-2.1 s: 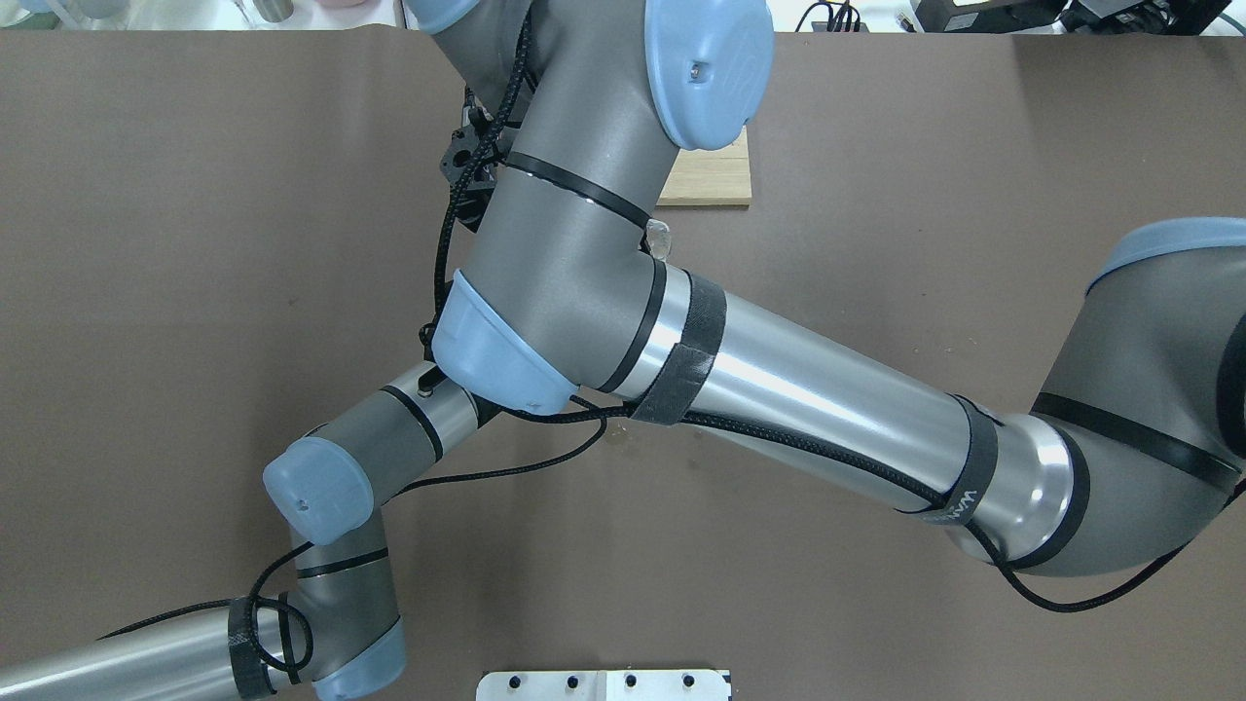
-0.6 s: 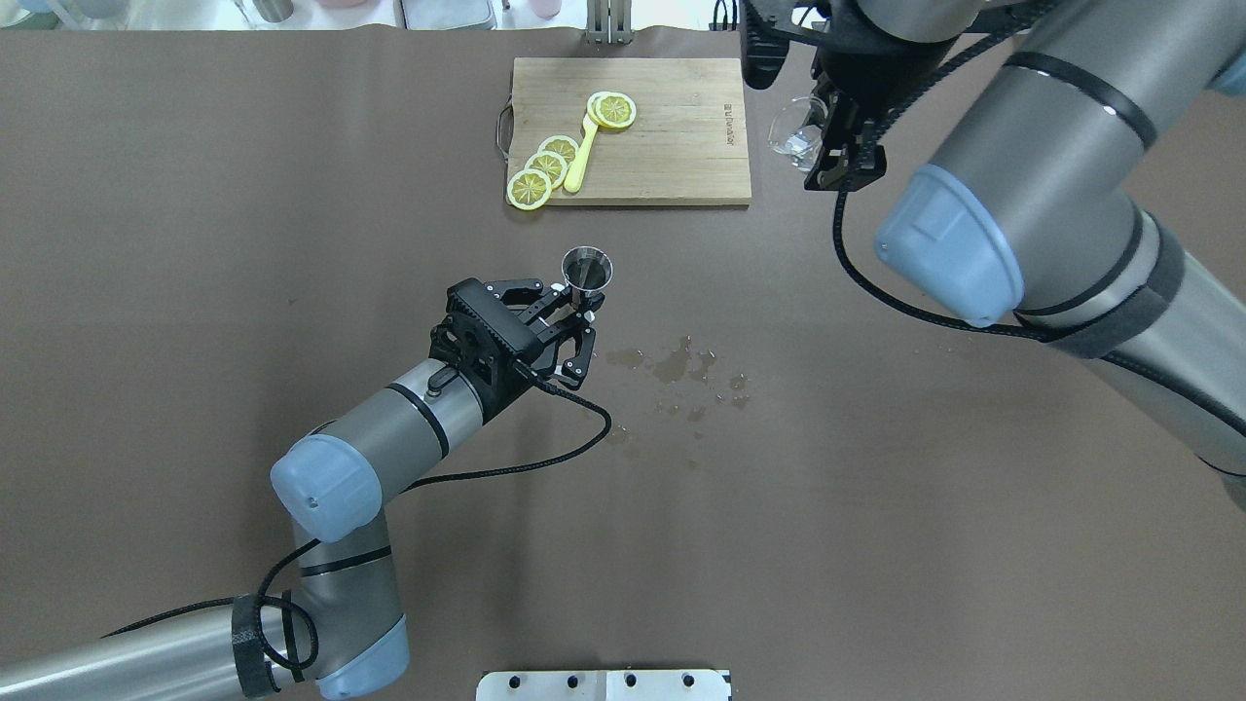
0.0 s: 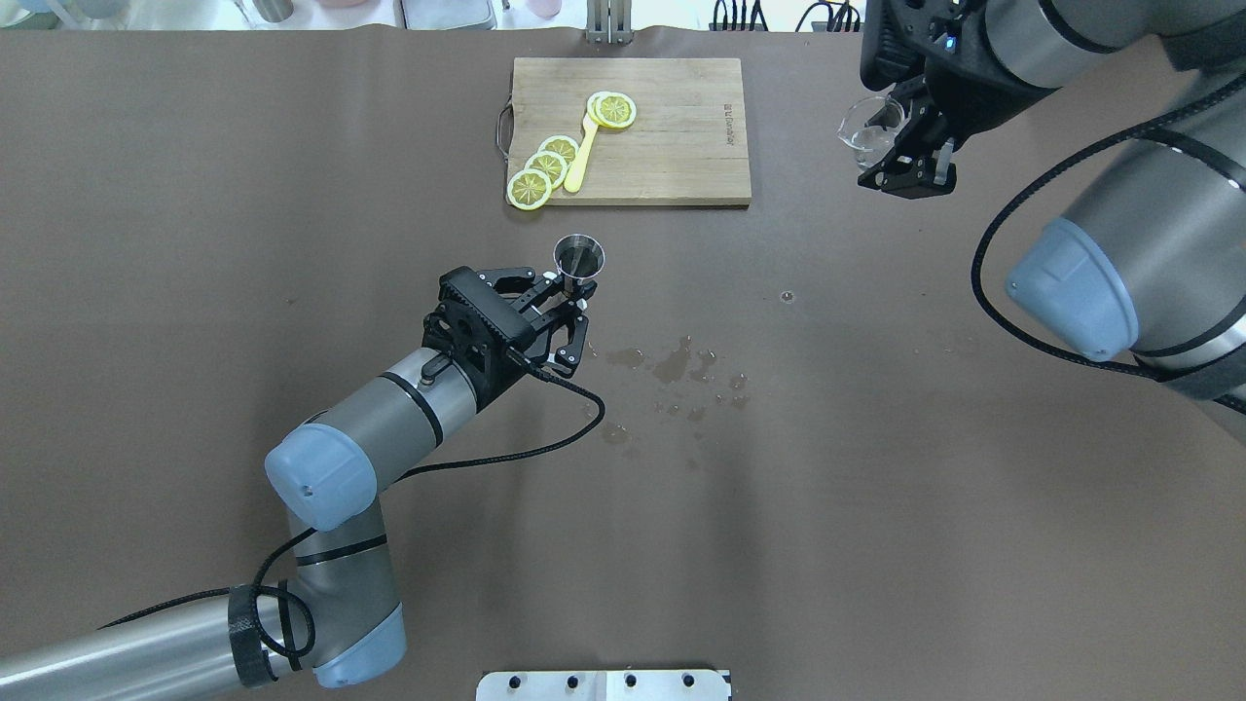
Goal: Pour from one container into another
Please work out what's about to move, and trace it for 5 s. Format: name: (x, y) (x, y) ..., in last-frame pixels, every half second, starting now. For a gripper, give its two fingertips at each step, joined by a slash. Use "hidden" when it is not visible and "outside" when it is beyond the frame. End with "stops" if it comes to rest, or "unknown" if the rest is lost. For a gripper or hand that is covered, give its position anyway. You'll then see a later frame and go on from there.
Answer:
steel jigger: (580, 271) (562, 258) (531, 236) (497, 213) (414, 209) (307, 227) (256, 261) (239, 262) (231, 257) (223, 255) (217, 265)
small clear glass cup: (874, 128) (906, 155) (930, 191) (953, 229) (967, 269) (963, 282) (942, 271) (915, 285) (903, 290) stops
robot's left gripper: (581, 272)/(595, 284) (565, 259)/(580, 271) (537, 241)/(552, 252) (499, 212)/(514, 223) (421, 210)/(437, 219) (318, 229)/(335, 235) (272, 258)/(290, 260) (251, 254)/(269, 255) (243, 249)/(262, 248) (233, 246)/(252, 244) (224, 253)/(242, 250)
robot's right gripper: (864, 184)/(869, 137) (882, 201)/(895, 158) (909, 237)/(920, 197) (928, 265)/(934, 228) (948, 300)/(949, 266) (945, 311)/(943, 278) (920, 302)/(917, 269) (897, 314)/(894, 282) (887, 315)/(885, 282) stops

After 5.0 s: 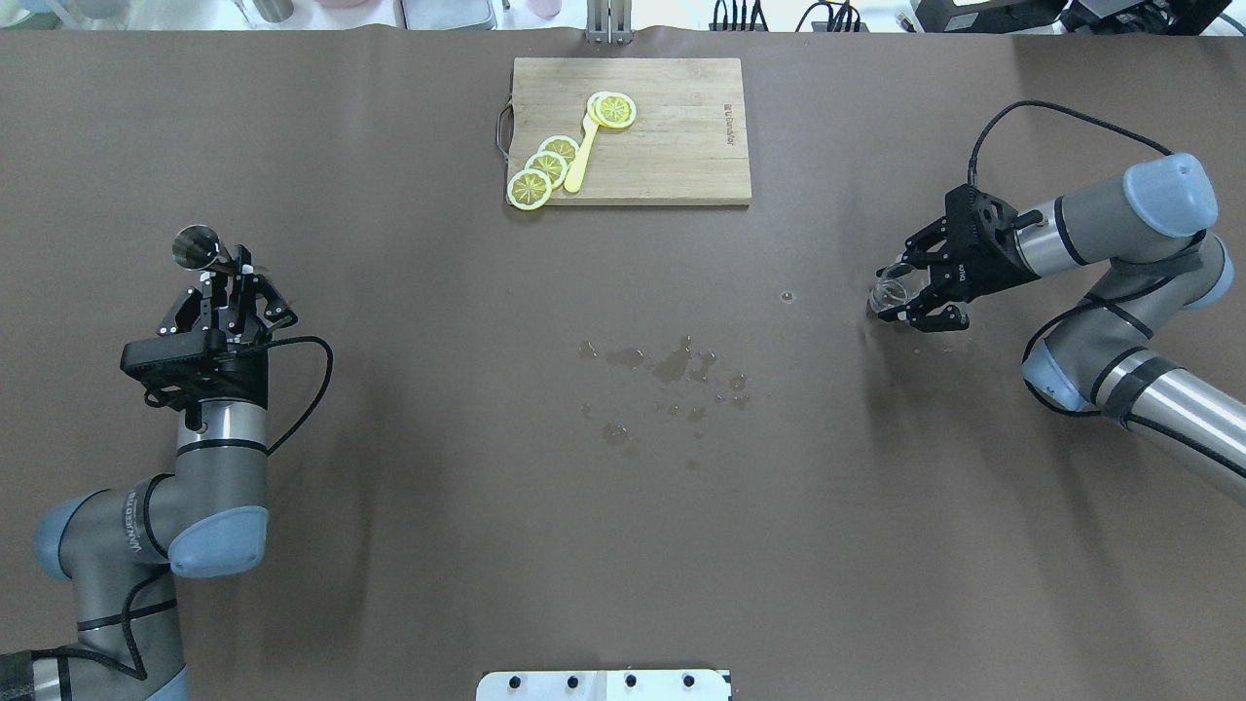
steel jigger: (216, 263) (225, 281) (238, 315) (245, 338) (250, 350) (256, 360) (266, 364) (267, 374) stops
robot's left gripper: (225, 252)/(243, 249) (230, 269)/(248, 266) (243, 299)/(261, 297) (249, 317)/(266, 315) (256, 335)/(274, 334) (259, 339)/(276, 338) (259, 344)/(284, 342) (248, 350)/(294, 347) (240, 358)/(300, 354) (220, 369)/(300, 365) (191, 381)/(274, 380)
robot's right gripper: (881, 317)/(879, 278) (886, 323)/(884, 263) (890, 297)/(889, 235) (925, 240)/(929, 178) (976, 178)/(993, 123) (1037, 154)/(1075, 113) (1106, 158)/(1161, 125) (1194, 176)/outside outside outside outside

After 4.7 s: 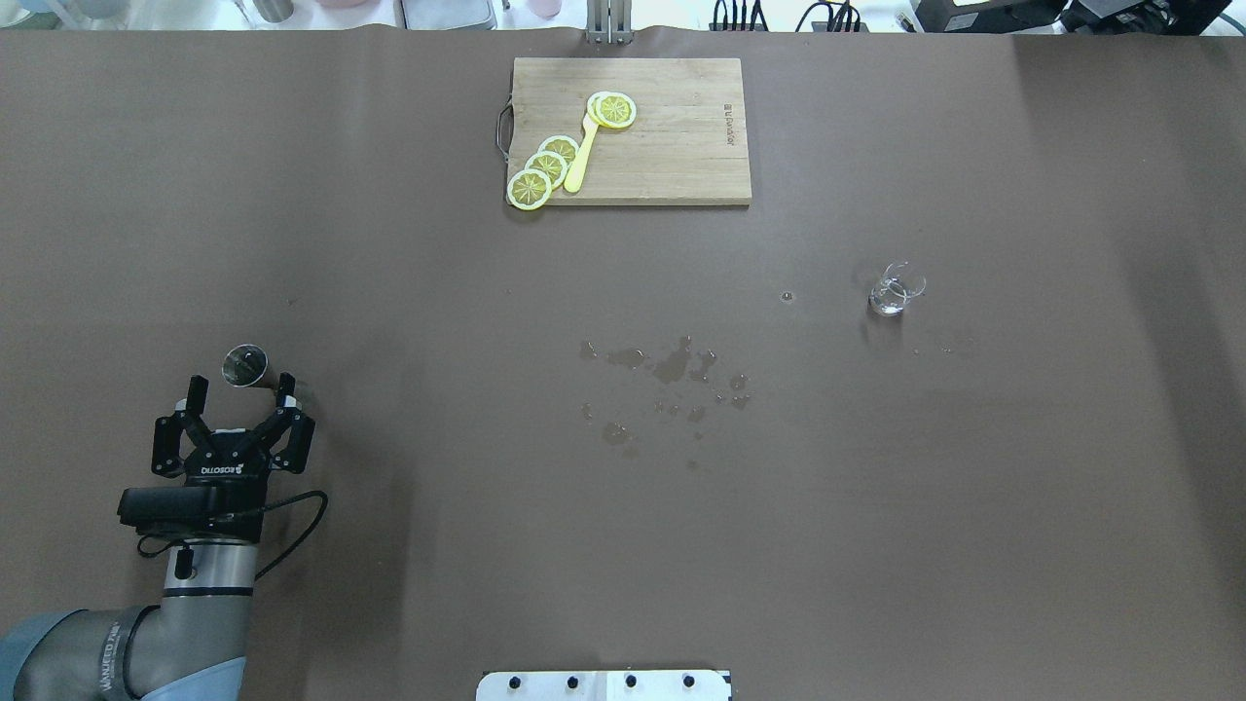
robot's left gripper: (208, 375)/(289, 373) (178, 377)/(263, 375) (141, 358)/(234, 357) (197, 315)/(297, 322) (302, 192)/(401, 217) (309, 90)/(395, 120) (185, 63)/(262, 82) (18, 149)/(94, 149) outside outside outside

